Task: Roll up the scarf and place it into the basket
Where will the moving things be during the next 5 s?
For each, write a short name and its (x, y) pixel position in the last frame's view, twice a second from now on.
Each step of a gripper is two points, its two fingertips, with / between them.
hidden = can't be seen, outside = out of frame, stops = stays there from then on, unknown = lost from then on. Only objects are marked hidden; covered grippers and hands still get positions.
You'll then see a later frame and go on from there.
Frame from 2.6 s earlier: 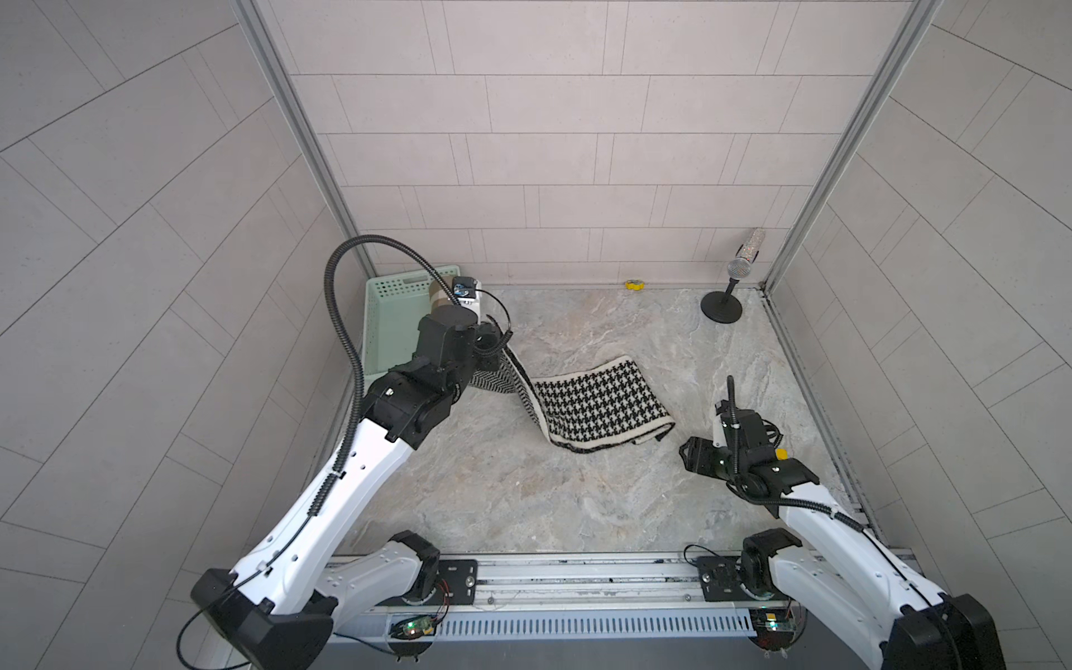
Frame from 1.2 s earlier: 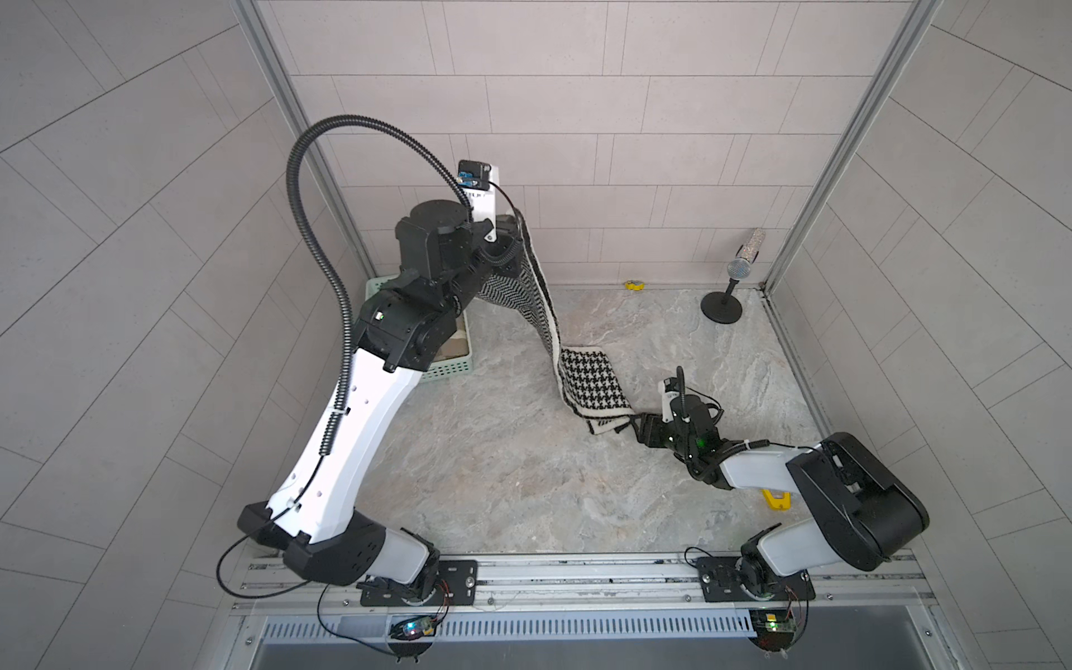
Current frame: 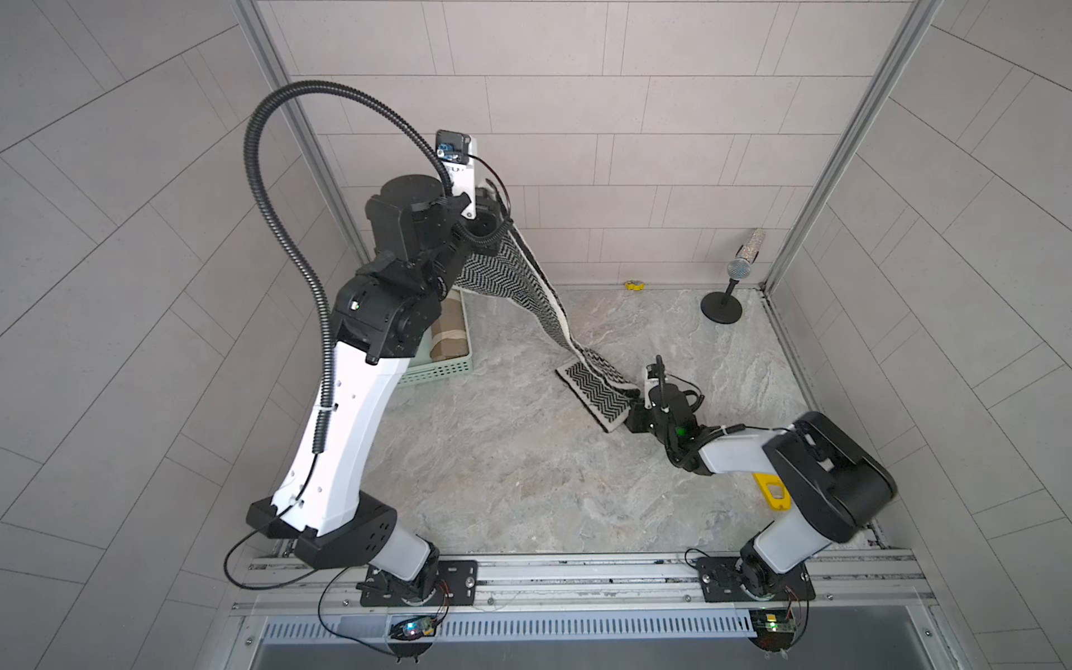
black and white patterned scarf: (544, 325) (564, 374) (587, 405) (592, 408) (591, 407) (591, 407) (591, 407) (548, 414) (556, 415) (580, 413) (595, 412)
left gripper: (501, 234)/(494, 243) (448, 331)/(443, 339) (456, 386)/(450, 392) (468, 385)/(452, 392) (471, 385)/(448, 396) (467, 402)/(448, 416) (464, 417)/(449, 432) (425, 400)/(418, 408) (479, 388)/(472, 395) (577, 377)/(570, 383) (629, 373)/(622, 378)
right gripper: (632, 407)/(632, 419) (719, 403)/(720, 413) (727, 388)/(734, 392) (702, 368)/(717, 368) (693, 376)/(708, 378) (690, 392)/(699, 403) (688, 405)/(692, 424) (679, 405)/(682, 425) (678, 402)/(680, 421) stops

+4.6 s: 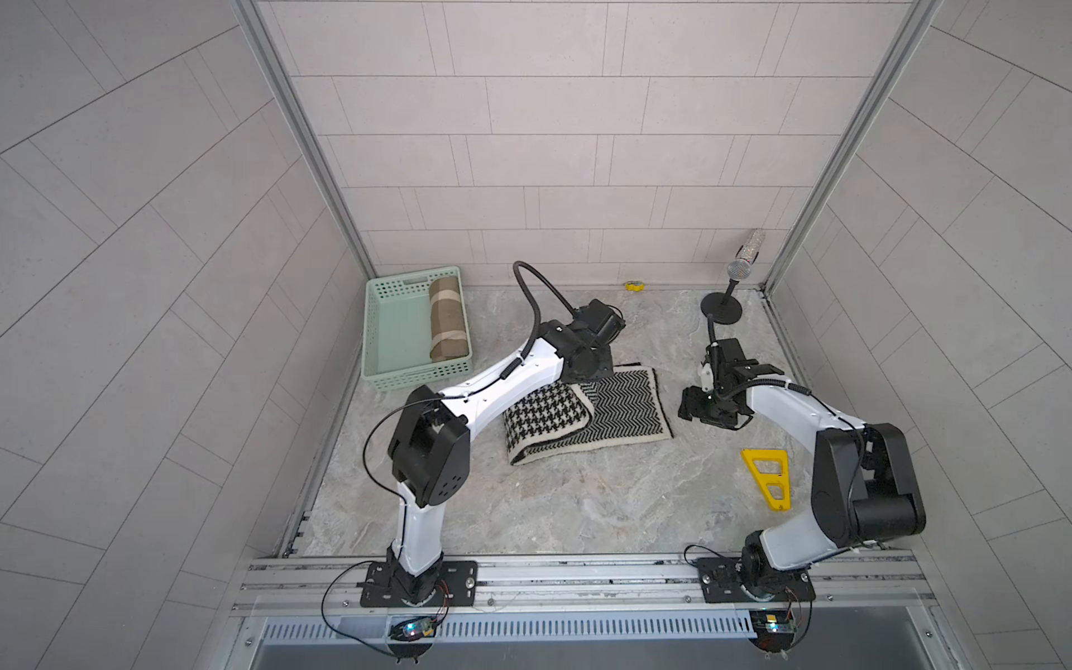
black and white patterned scarf: (585, 412) (598, 412) (605, 410) (606, 411) (606, 412) (606, 412) (608, 411) (611, 408) (615, 405) (603, 385) (596, 387)
left gripper: (596, 375)/(590, 380) (637, 372)/(630, 377) (640, 370)/(633, 375) (651, 372)/(644, 377) (665, 383)/(658, 388) (672, 392)/(665, 397) (654, 400)/(648, 406) (606, 409)/(601, 416) (558, 417)/(554, 425) (580, 435)/(574, 444) (524, 400)/(519, 414)
right gripper: (683, 399)/(680, 417) (682, 400)/(677, 417) (682, 407)/(682, 419) (682, 405)/(682, 417) (682, 404)/(682, 416) (683, 403)/(683, 415) (683, 403)/(683, 416) (676, 404)/(679, 416) (670, 405)/(675, 417) (652, 355)/(658, 365) (635, 382)/(643, 397)

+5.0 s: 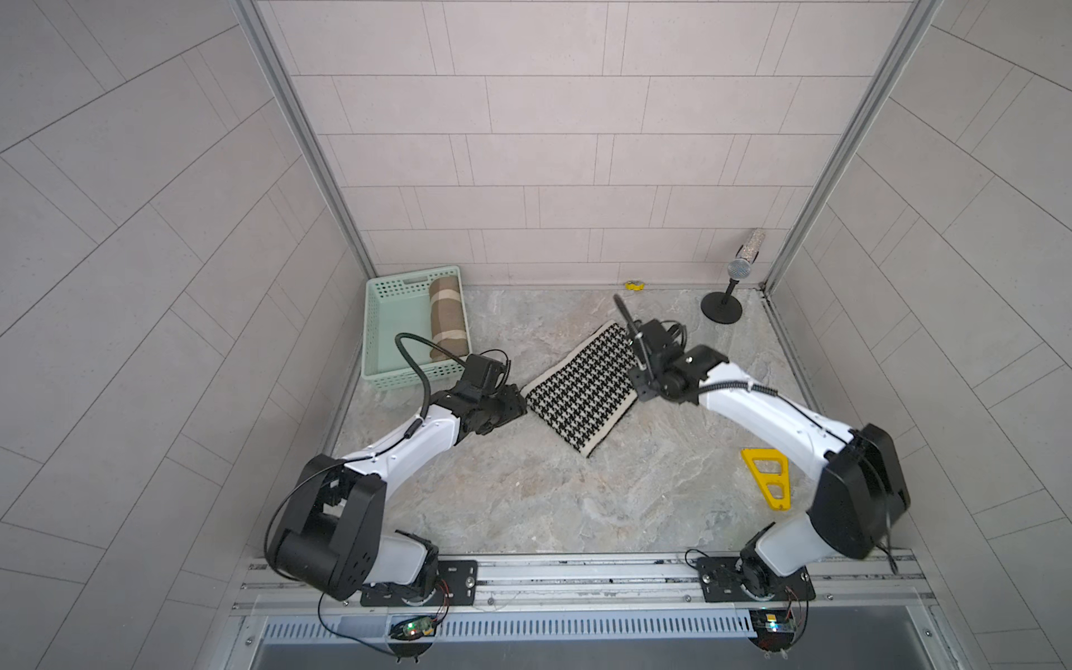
black and white patterned scarf: (596, 387) (596, 385) (594, 387) (592, 388) (587, 394) (594, 397) (607, 387) (616, 383) (620, 380) stops
left gripper: (524, 400)/(519, 414) (531, 399)/(524, 409) (522, 388)/(523, 402) (513, 378)/(522, 396) (508, 384)/(518, 403) (526, 414)/(522, 429) (551, 415)/(546, 428) (570, 403)/(565, 414) (579, 393)/(574, 403) stops
right gripper: (635, 382)/(643, 397) (591, 404)/(611, 407) (577, 408)/(597, 412) (563, 411)/(583, 416) (561, 419)/(578, 424) (586, 450)/(594, 461) (606, 433)/(613, 441) (610, 428)/(617, 437) (613, 430)/(622, 440) (611, 435)/(623, 448) (600, 429)/(615, 442)

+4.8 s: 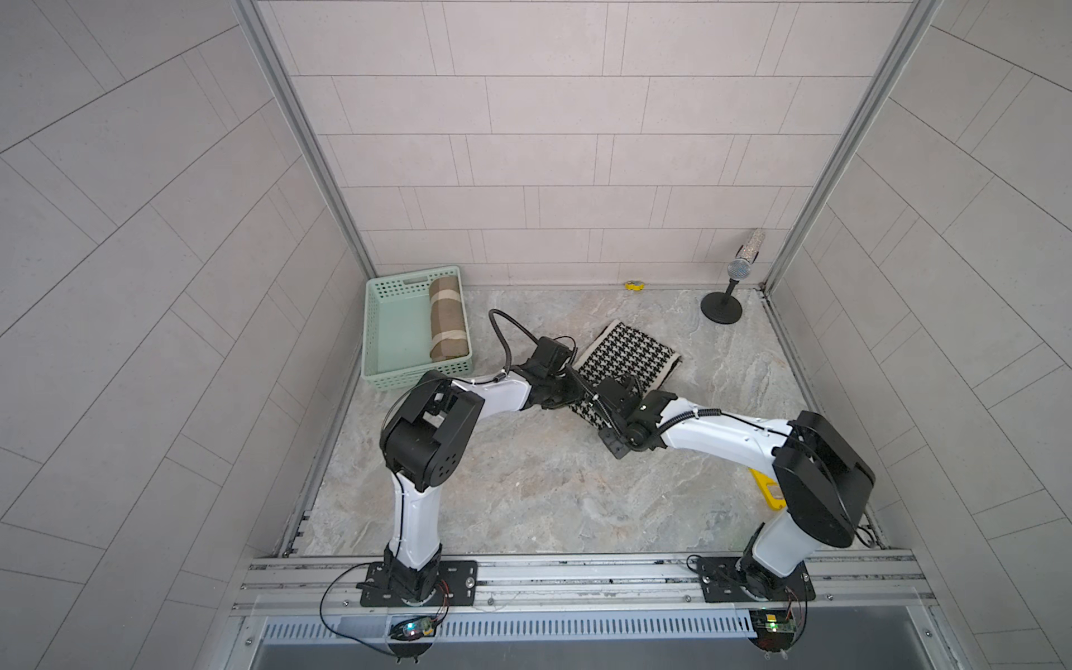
black and white patterned scarf: (621, 375) (621, 373) (621, 372) (621, 372) (616, 371) (601, 398) (595, 411) (591, 411) (589, 411) (592, 407) (598, 400)
left gripper: (583, 389)/(578, 399) (583, 386)/(578, 396) (582, 384)/(578, 394) (579, 381)/(574, 391) (557, 366)/(551, 377) (542, 393)/(535, 406) (537, 408)/(530, 420) (533, 412)/(527, 423) (533, 413)/(526, 425) (530, 402)/(524, 414) (542, 394)/(536, 406)
right gripper: (603, 437)/(616, 452) (595, 417)/(613, 427) (586, 400)/(607, 407) (580, 397)/(598, 406) (585, 421)/(598, 434) (580, 447)/(589, 457) (575, 455)/(584, 465) (569, 437)/(587, 443) (560, 453)/(578, 459) (568, 457)/(581, 466) (589, 440)/(598, 451)

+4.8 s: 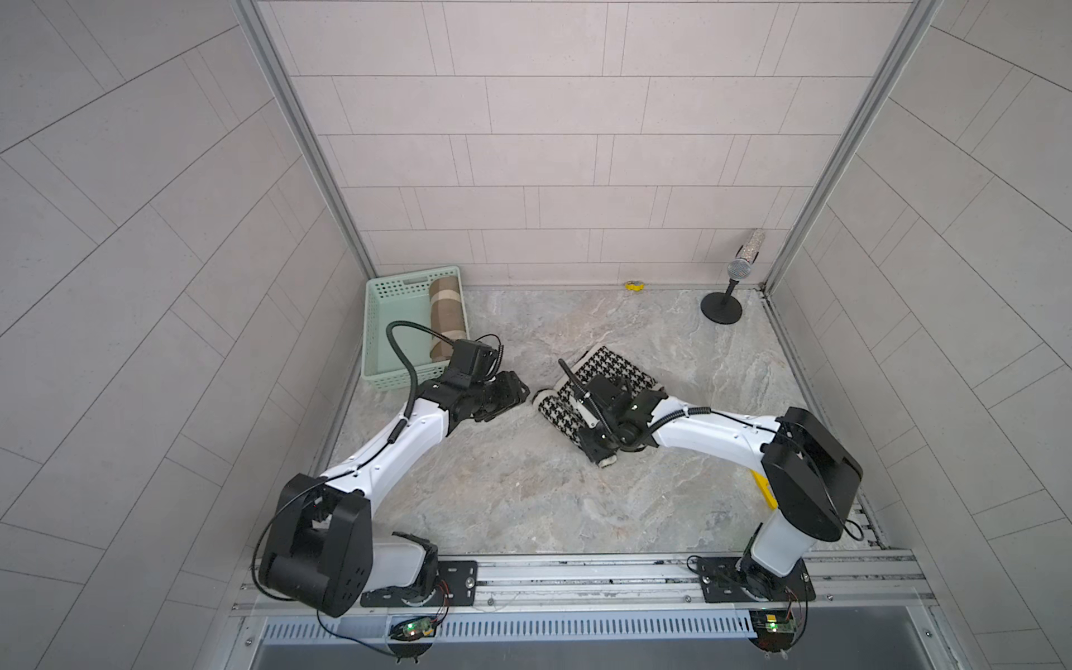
left gripper: (528, 387)/(521, 400) (558, 399)/(553, 411) (567, 393)/(562, 405) (570, 392)/(565, 404) (571, 392)/(566, 404) (566, 382)/(560, 394) (552, 383)/(545, 396) (548, 400)/(542, 413) (567, 399)/(562, 411) (573, 393)/(568, 405) (573, 392)/(568, 404)
right gripper: (585, 444)/(595, 456) (594, 434)/(602, 444) (597, 429)/(606, 439) (596, 421)/(607, 432) (576, 408)/(595, 415) (571, 407)/(591, 415) (583, 417)/(599, 426) (596, 441)/(604, 451) (596, 434)/(605, 442) (598, 423)/(609, 431) (593, 409)/(611, 416)

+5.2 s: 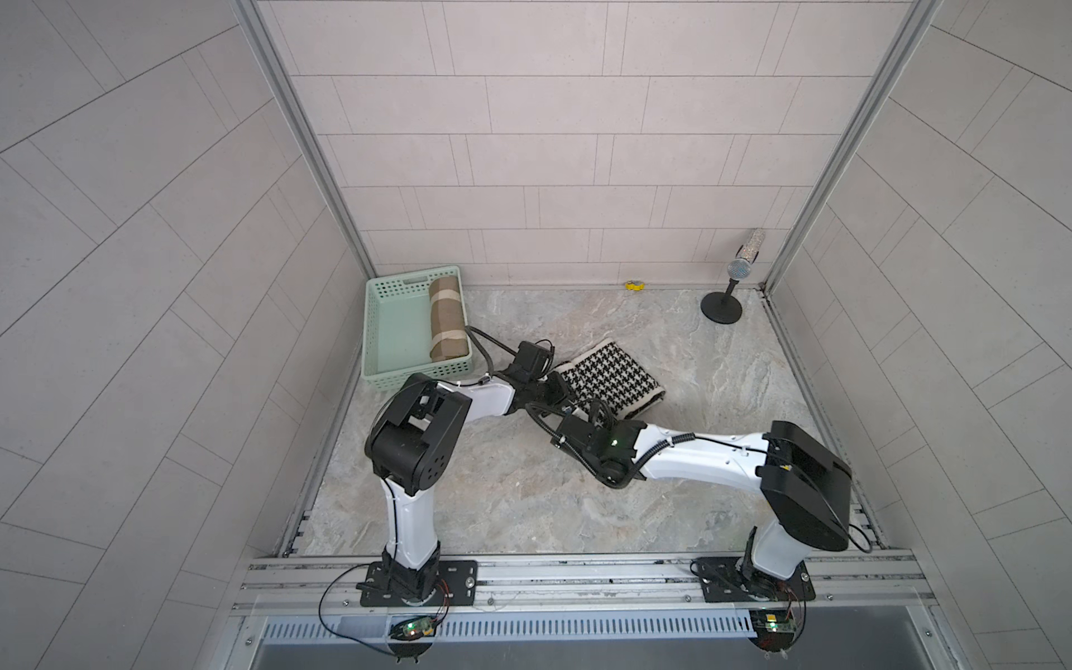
left gripper: (573, 392)/(568, 404) (558, 384)/(556, 398) (544, 375)/(543, 391) (556, 380)/(553, 394) (576, 371)/(571, 385) (581, 367)/(576, 380) (583, 365)/(578, 379) (583, 365)/(578, 379) (585, 364)/(580, 377) (579, 359)/(575, 373) (543, 356)/(545, 370)
right gripper: (591, 404)/(611, 410) (591, 414)/(606, 423) (590, 425)/(601, 435) (594, 423)/(602, 432) (595, 419)/(603, 428) (600, 421)/(611, 433) (597, 411)/(612, 422) (582, 396)/(603, 404) (580, 398)/(601, 406) (586, 401)/(604, 411) (584, 434)/(595, 448)

